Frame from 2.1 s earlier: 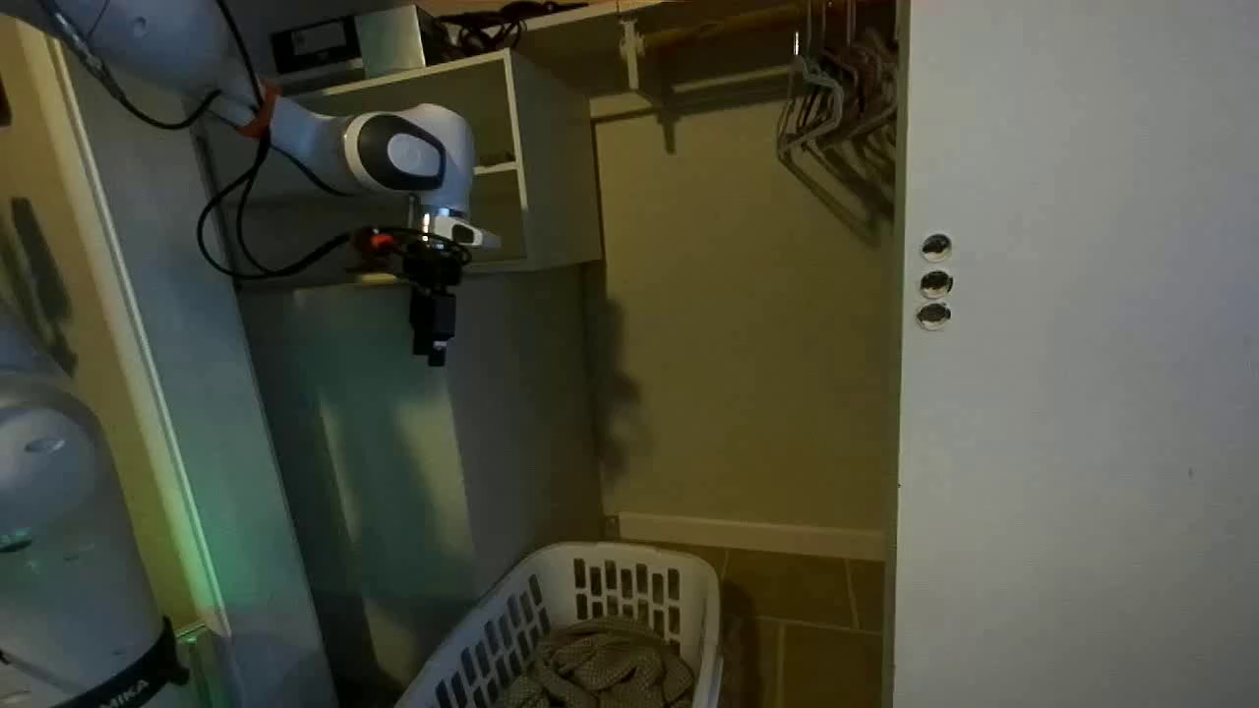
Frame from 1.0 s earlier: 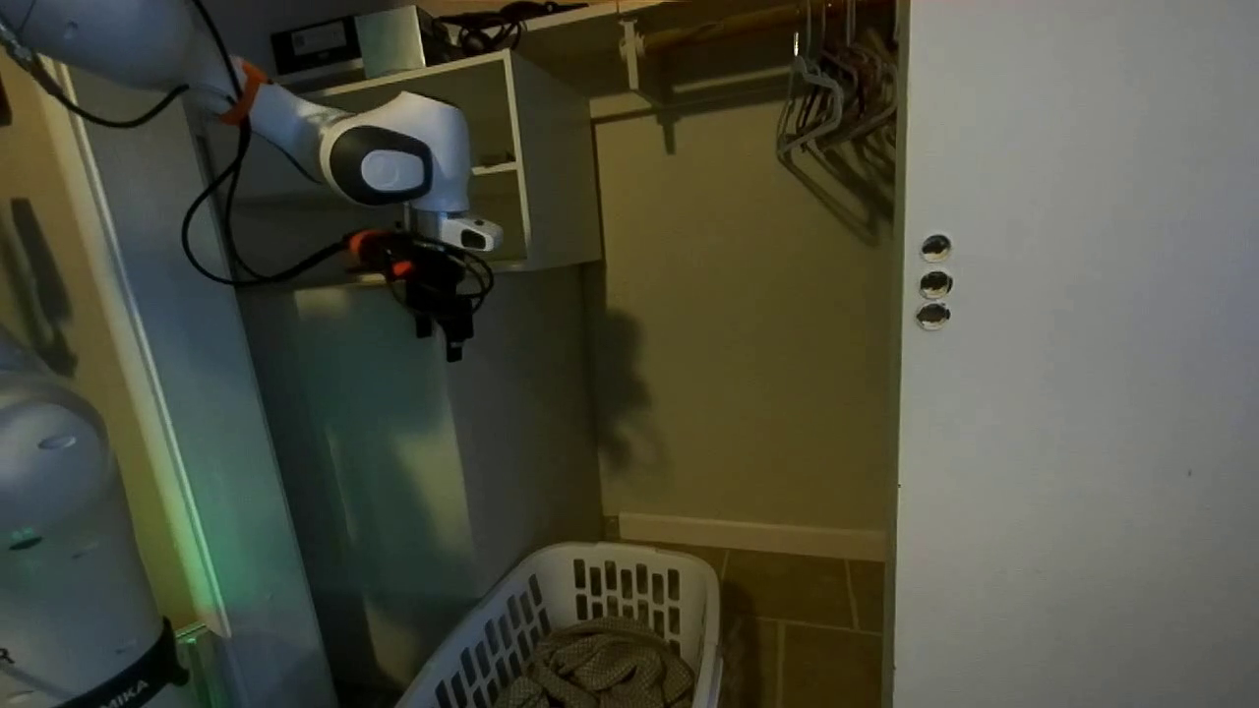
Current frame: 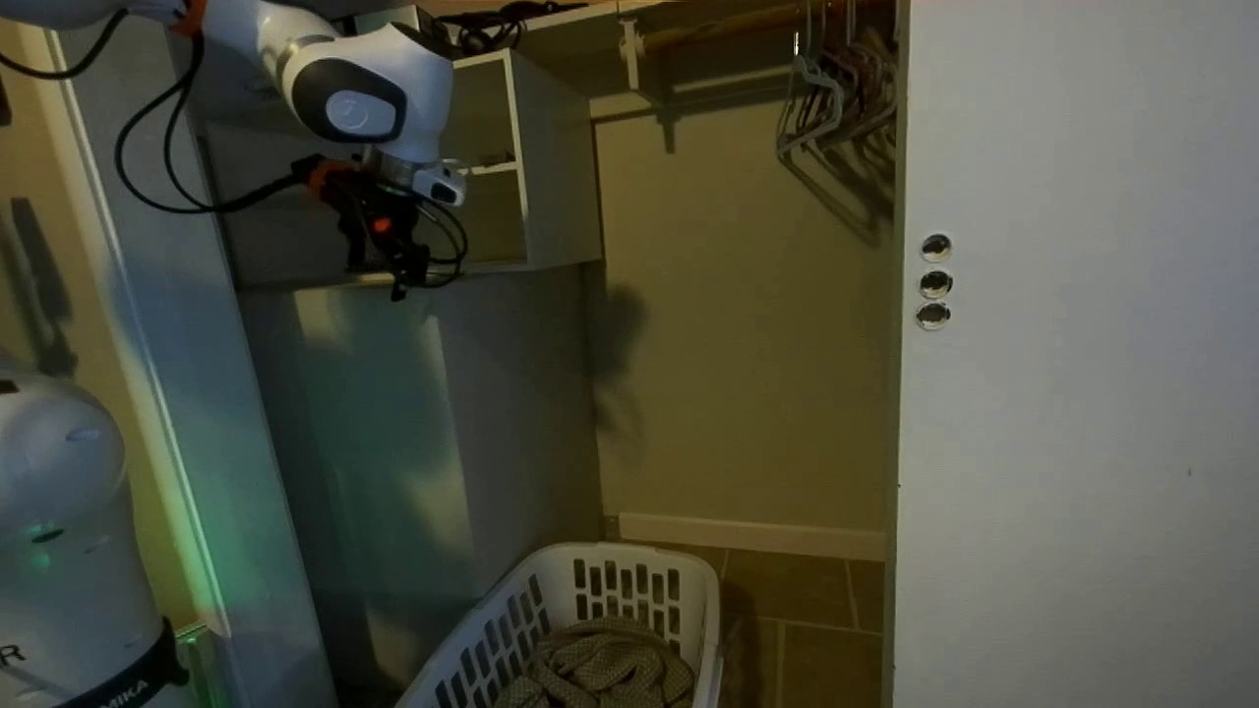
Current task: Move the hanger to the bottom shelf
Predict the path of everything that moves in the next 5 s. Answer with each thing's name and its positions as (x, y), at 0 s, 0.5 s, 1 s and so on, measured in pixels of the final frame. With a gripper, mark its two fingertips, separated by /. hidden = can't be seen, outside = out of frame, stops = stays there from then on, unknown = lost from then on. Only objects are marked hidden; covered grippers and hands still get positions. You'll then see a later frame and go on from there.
white clothes hanger: (452, 169) (452, 169) (452, 169) (452, 169) (452, 169) (452, 169) (452, 169) (452, 169) (452, 169) (440, 170) (426, 172)
black two-finger gripper: (397, 299)/(356, 271) (399, 267)/(360, 240) (402, 236)/(363, 210) (408, 208)/(370, 184) (431, 196)/(391, 177) (454, 184)/(412, 171) (468, 176)/(430, 166) (466, 173)/(443, 163) (458, 171)/(450, 165) (452, 169)/(444, 164) (444, 167)/(436, 163)

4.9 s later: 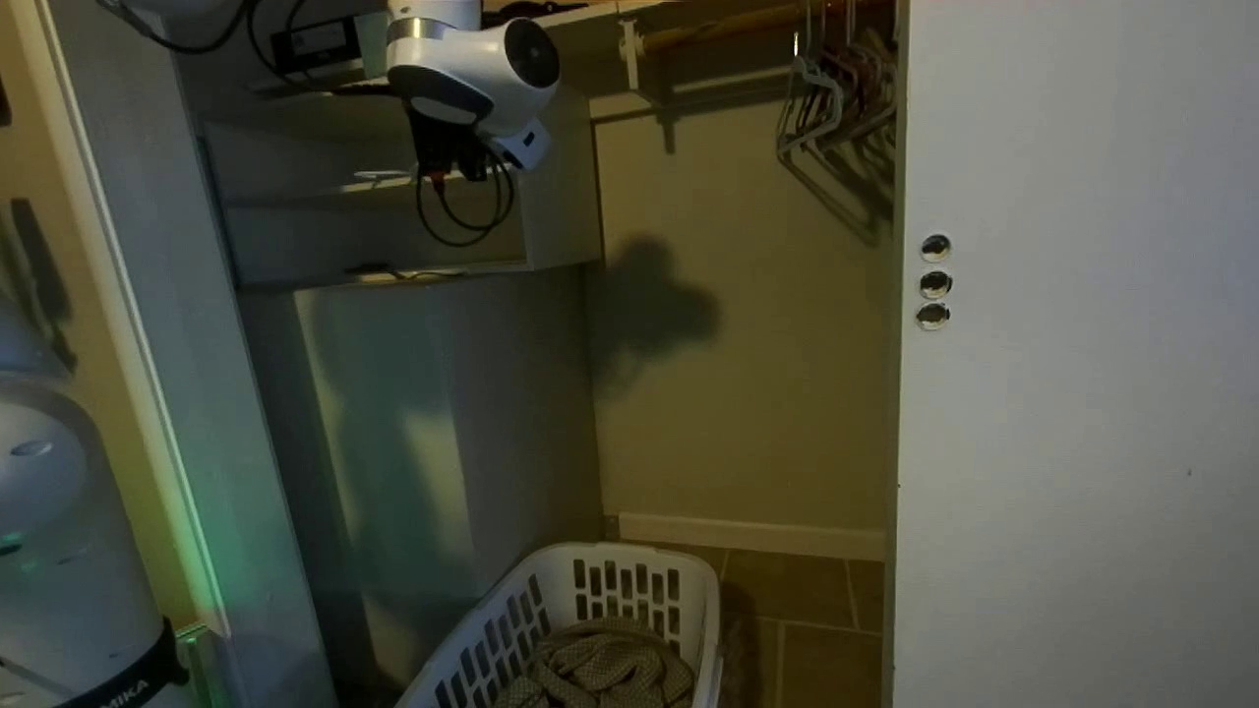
white clothes hanger: (429, 171) (404, 174) (384, 183) (364, 193) (338, 203) (358, 229) (399, 229) (444, 241) (466, 254) stops
black two-finger gripper: (447, 167)/(439, 163) (430, 167)/(422, 163) (419, 173)/(412, 169) (409, 180)/(403, 176) (399, 185)/(393, 181) (412, 206)/(407, 202) (432, 212)/(424, 208) (458, 225)/(451, 221) (472, 240)/(465, 236) (476, 245)/(468, 241) (488, 255)/(456, 246)

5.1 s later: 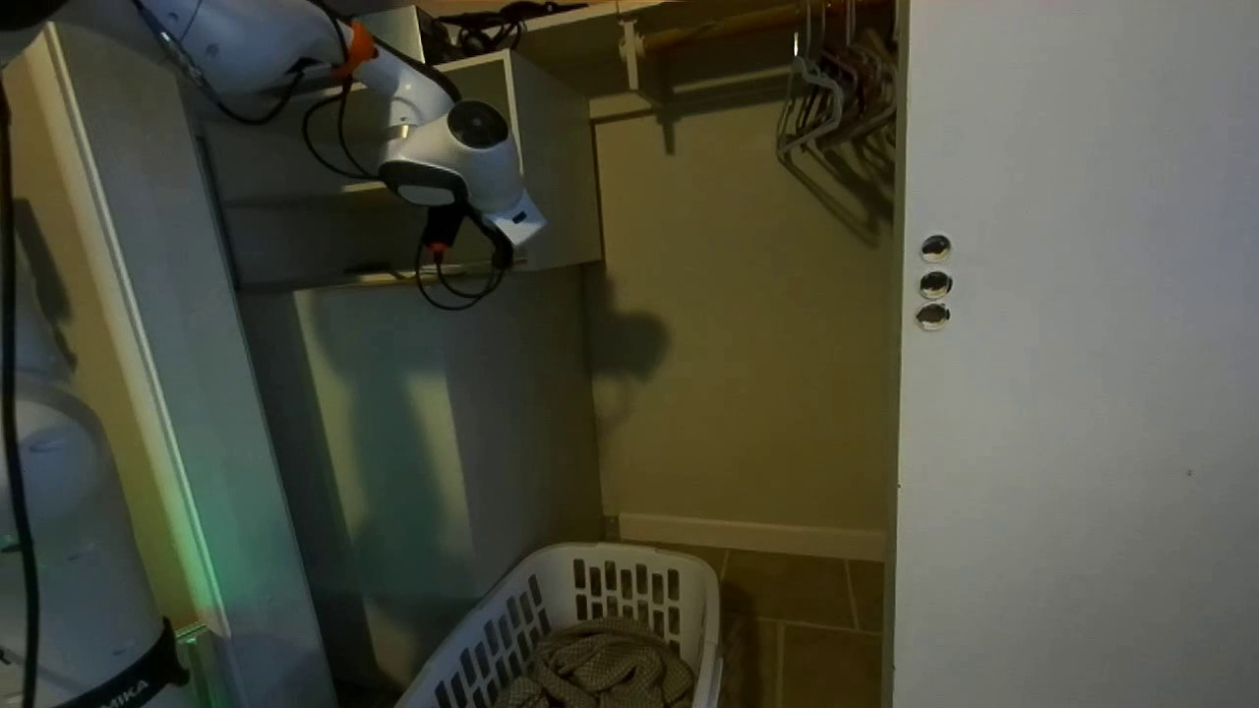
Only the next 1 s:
black two-finger gripper: (492, 258)/(452, 248) (492, 246)/(452, 231) (492, 234)/(452, 215)

